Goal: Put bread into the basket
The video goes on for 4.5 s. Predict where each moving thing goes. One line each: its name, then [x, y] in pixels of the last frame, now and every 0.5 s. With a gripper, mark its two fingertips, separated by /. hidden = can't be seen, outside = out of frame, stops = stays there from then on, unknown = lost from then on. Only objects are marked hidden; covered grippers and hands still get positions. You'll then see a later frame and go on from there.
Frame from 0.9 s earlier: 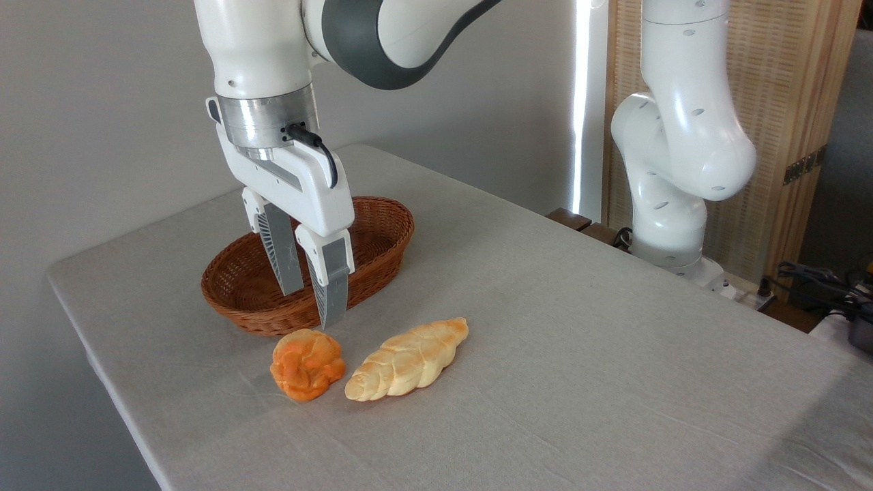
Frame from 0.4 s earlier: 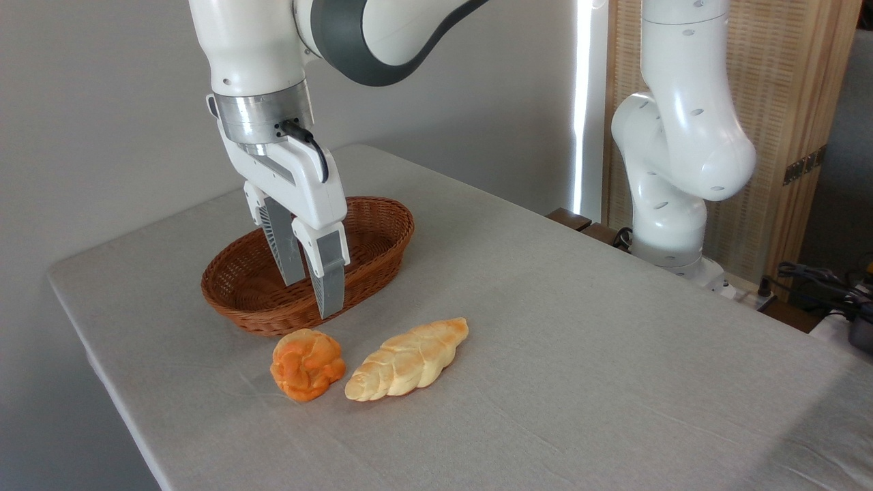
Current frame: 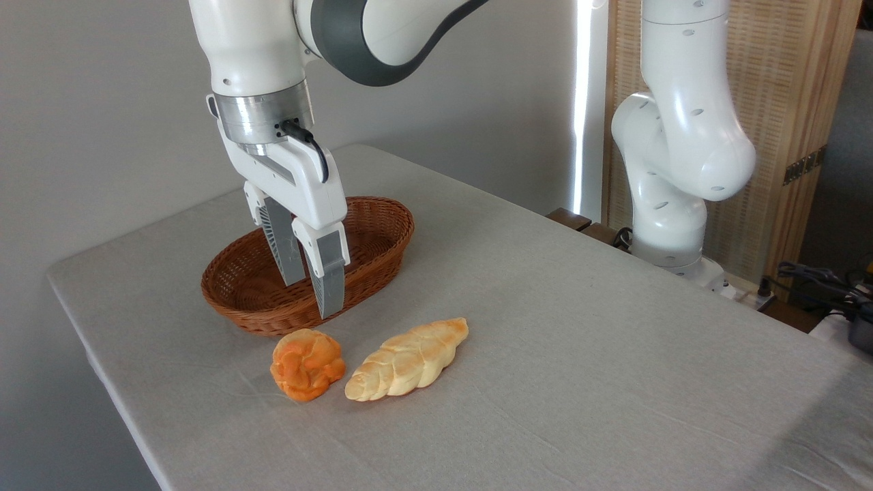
round orange bread roll: [307, 364] [307, 364] [307, 364] [307, 364] [307, 364] [307, 365] [271, 312] [267, 292] [273, 284] [280, 276]
robot gripper: [296, 282]/[331, 315] [299, 282]/[334, 315] [300, 282]/[336, 315] [295, 324]/[327, 355] [291, 351]/[320, 381] [299, 360]/[313, 375] [264, 301]/[275, 315] [248, 282]/[268, 301] [240, 276]/[270, 302] [232, 270]/[273, 303]

